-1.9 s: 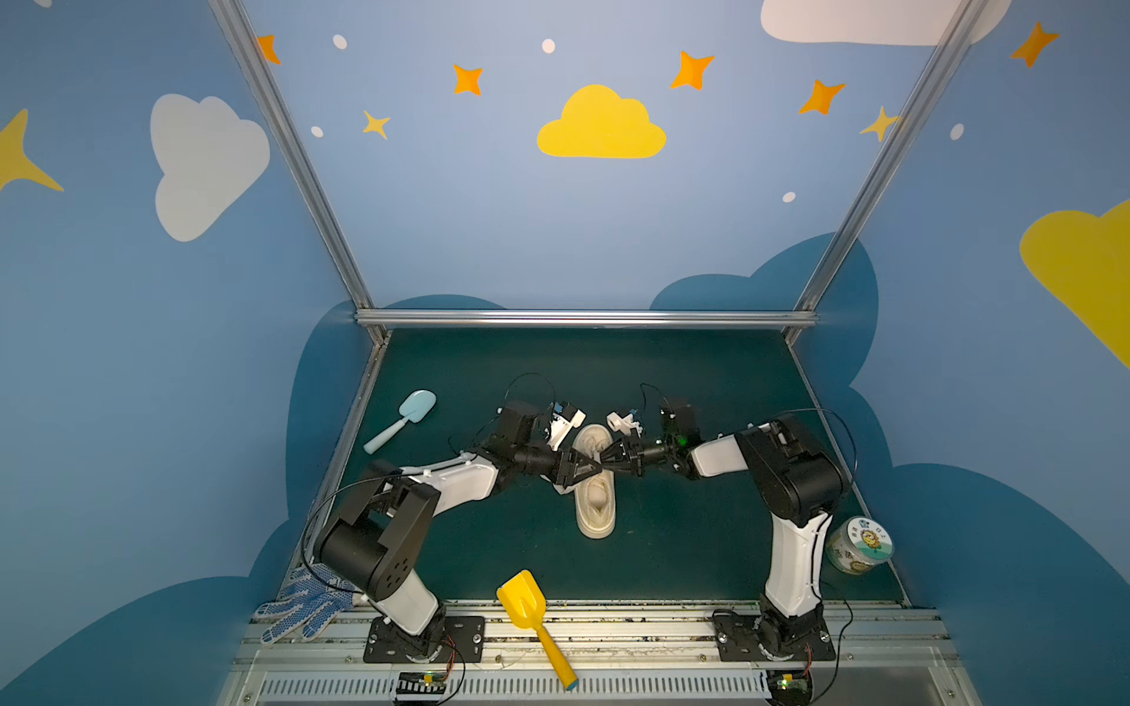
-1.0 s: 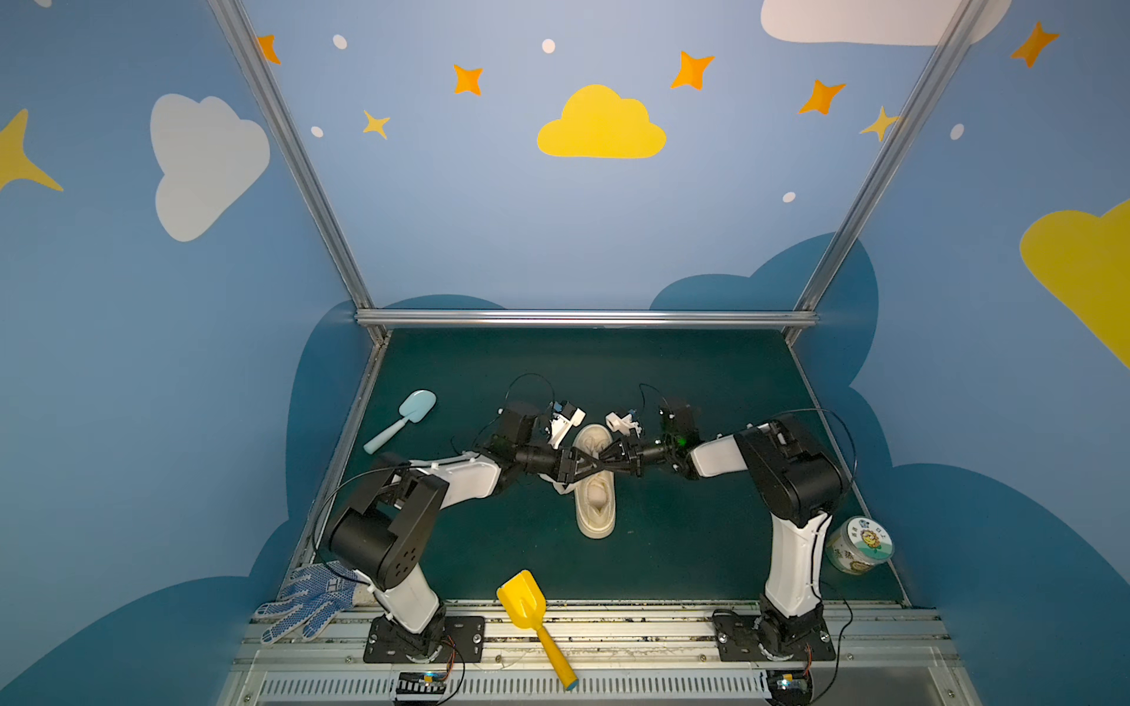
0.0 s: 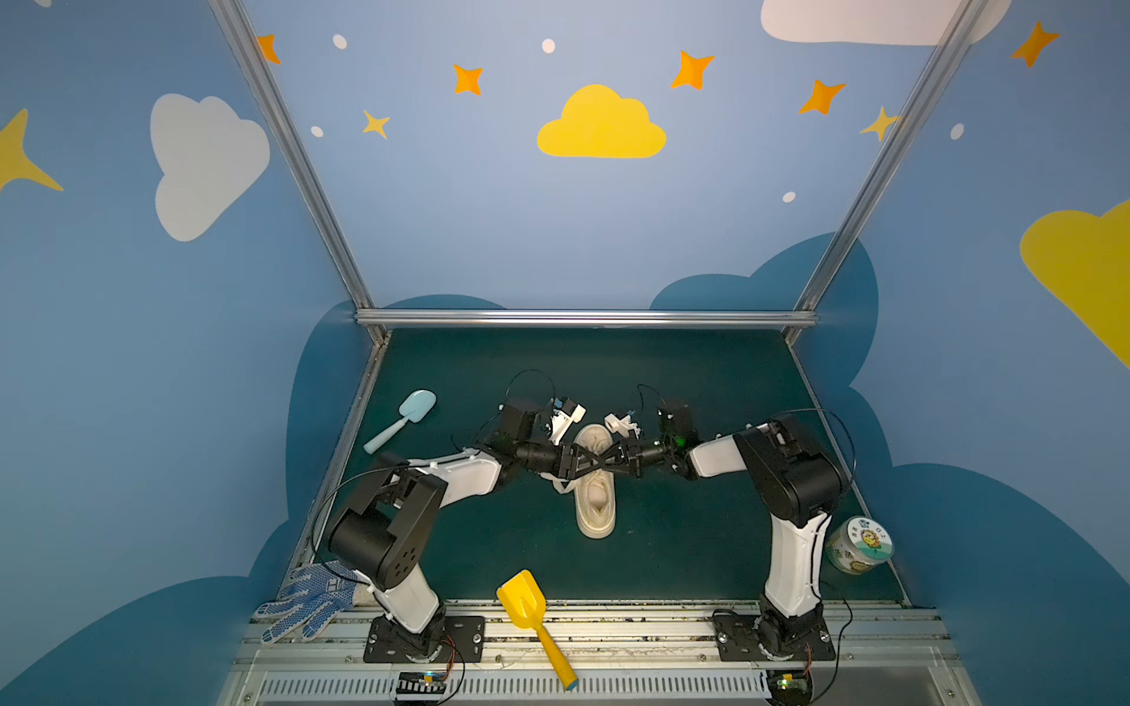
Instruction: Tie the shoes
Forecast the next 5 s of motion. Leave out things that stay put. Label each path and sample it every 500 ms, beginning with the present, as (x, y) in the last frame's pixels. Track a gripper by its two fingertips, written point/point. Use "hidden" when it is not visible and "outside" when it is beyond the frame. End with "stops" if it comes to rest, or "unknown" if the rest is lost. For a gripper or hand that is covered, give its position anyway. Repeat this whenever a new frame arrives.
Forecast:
left gripper: (606, 459)/(604, 466) (603, 448)/(602, 454) (605, 441)/(603, 446) (608, 440)/(606, 444) (603, 436)/(601, 440) (597, 433)/(596, 437) (591, 433)/(589, 437) (587, 433)/(585, 436) (583, 431)/(581, 434) (580, 434)/(578, 437) (575, 440)/(573, 444)
right gripper: (599, 455)/(602, 466) (600, 458)/(602, 466) (601, 459)/(602, 466) (603, 460)/(603, 466) (604, 462)/(606, 467) (608, 466)/(609, 470) (614, 472)/(616, 475) (623, 476)/(625, 480) (630, 480)/(632, 483) stops

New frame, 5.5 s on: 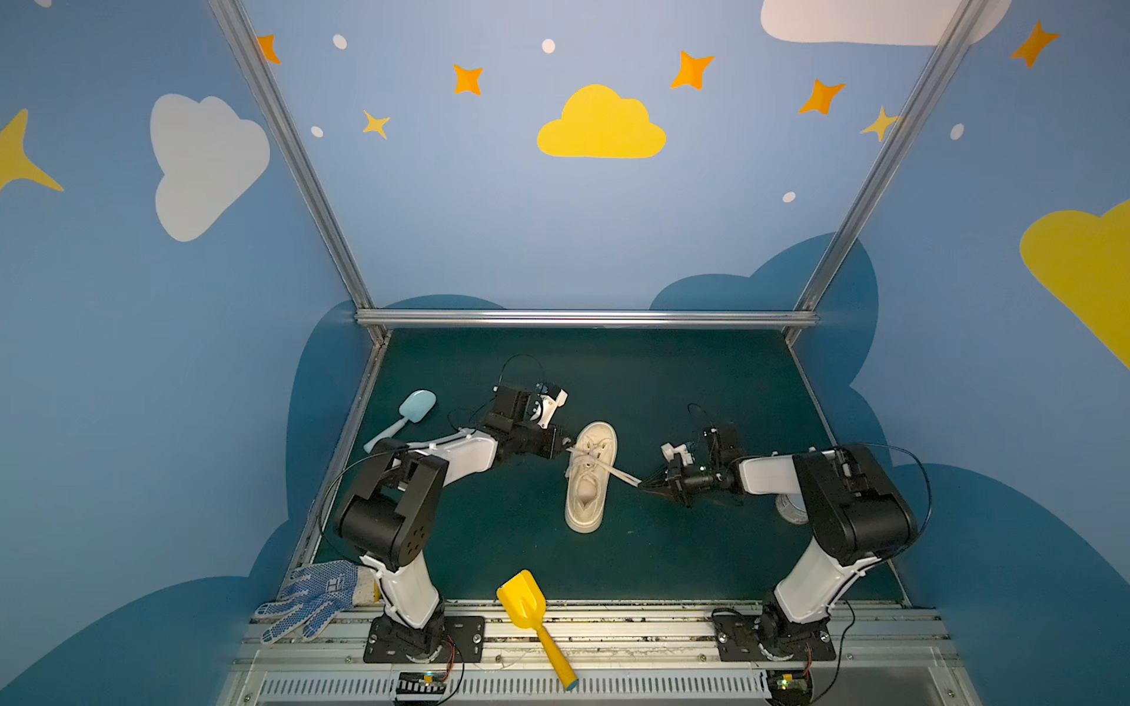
left gripper: (574, 441)/(572, 445) (573, 445)/(571, 448) (570, 447)/(568, 450) (573, 434)/(566, 445) (579, 443)/(570, 455) (583, 467)/(578, 474) (592, 475)/(589, 480) (579, 477)/(575, 489) (565, 478)/(560, 493) (574, 471)/(568, 480) (575, 468)/(572, 473)
right gripper: (639, 484)/(641, 487) (639, 485)/(641, 488) (638, 483)/(640, 487) (642, 477)/(645, 490) (643, 471)/(648, 487) (642, 464)/(648, 479) (634, 455)/(641, 469) stops

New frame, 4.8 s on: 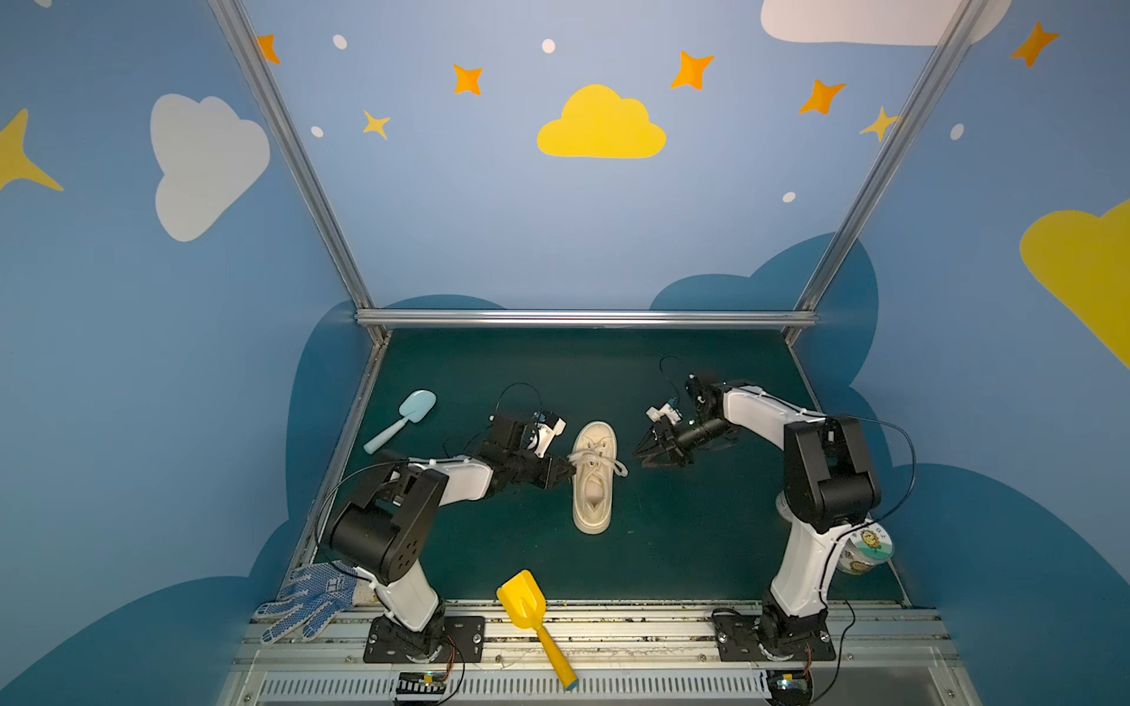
left gripper: (576, 468)/(572, 473) (574, 468)/(572, 473) (575, 467)/(571, 474) (575, 466)/(569, 476) (578, 467)/(571, 477) (577, 476)/(568, 487) (574, 489)/(562, 503) (574, 489)/(565, 503) (574, 489)/(565, 501) (572, 486)/(565, 499) (576, 473)/(570, 484)
right gripper: (636, 452)/(641, 466) (630, 450)/(636, 459) (630, 450)/(636, 459) (630, 450)/(636, 459) (628, 450)/(634, 459) (617, 448)/(622, 456) (599, 445)/(603, 450) (582, 445)/(587, 451) (579, 450)/(585, 456) stops

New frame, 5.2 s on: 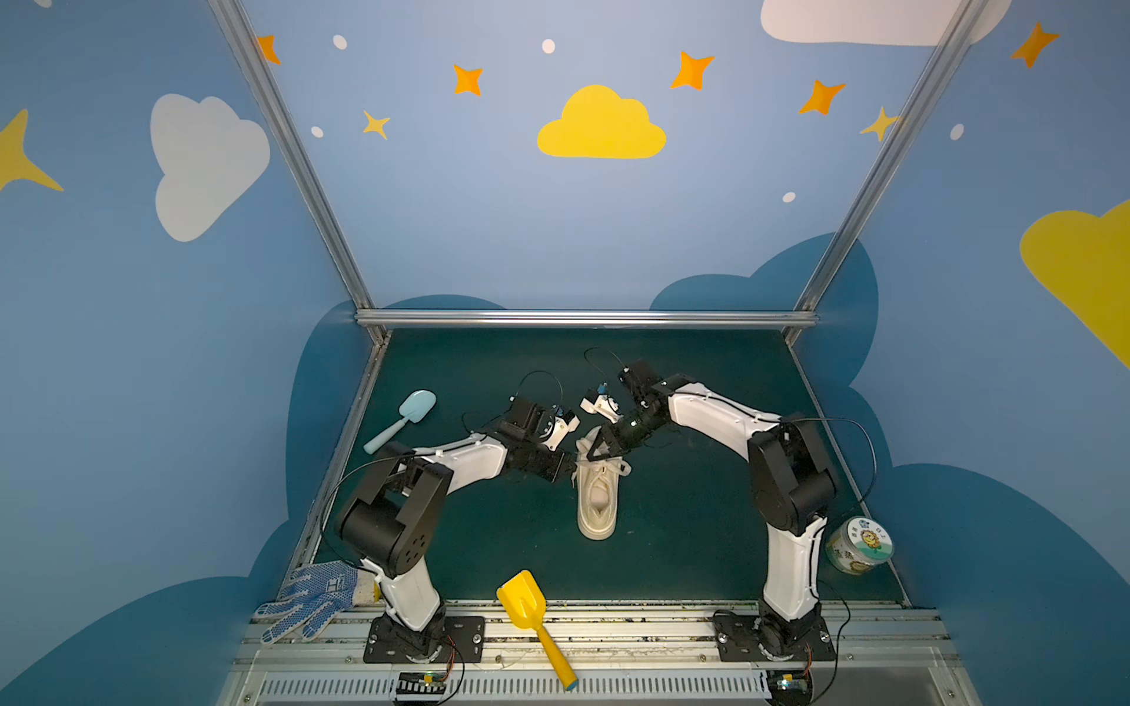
left gripper: (579, 464)/(574, 475) (585, 459)/(581, 466) (587, 455)/(584, 461) (591, 450)/(588, 455) (596, 444)/(593, 449) stops
right gripper: (586, 455)/(591, 461) (587, 456)/(593, 461) (587, 457)/(592, 462) (599, 453)/(604, 459) (620, 447)/(624, 453) (620, 448)/(624, 453) (607, 452)/(611, 458) (593, 457)/(599, 462) (601, 457)/(606, 462) (608, 448)/(613, 453) (607, 443)/(612, 447)

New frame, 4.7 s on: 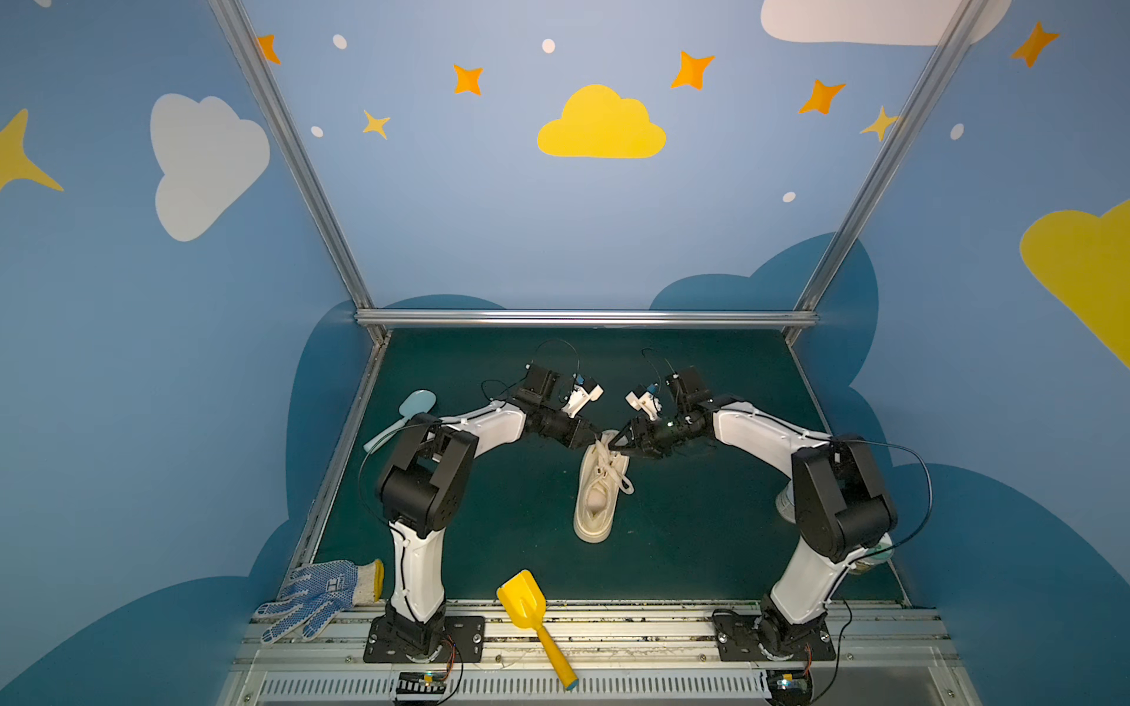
left gripper: (600, 439)/(595, 447) (600, 439)/(595, 447) (603, 438)/(598, 445) (606, 437)/(601, 444) (610, 435)/(605, 442) (613, 436)/(608, 443) (614, 438)/(608, 446) (607, 430)/(594, 443) (595, 458)/(582, 469) (596, 471)/(587, 477) (595, 459)/(588, 466)
right gripper: (609, 445)/(613, 448) (606, 441)/(611, 447) (596, 461)/(602, 467) (599, 464)/(604, 471) (622, 454)/(626, 463) (619, 442)/(625, 451) stops

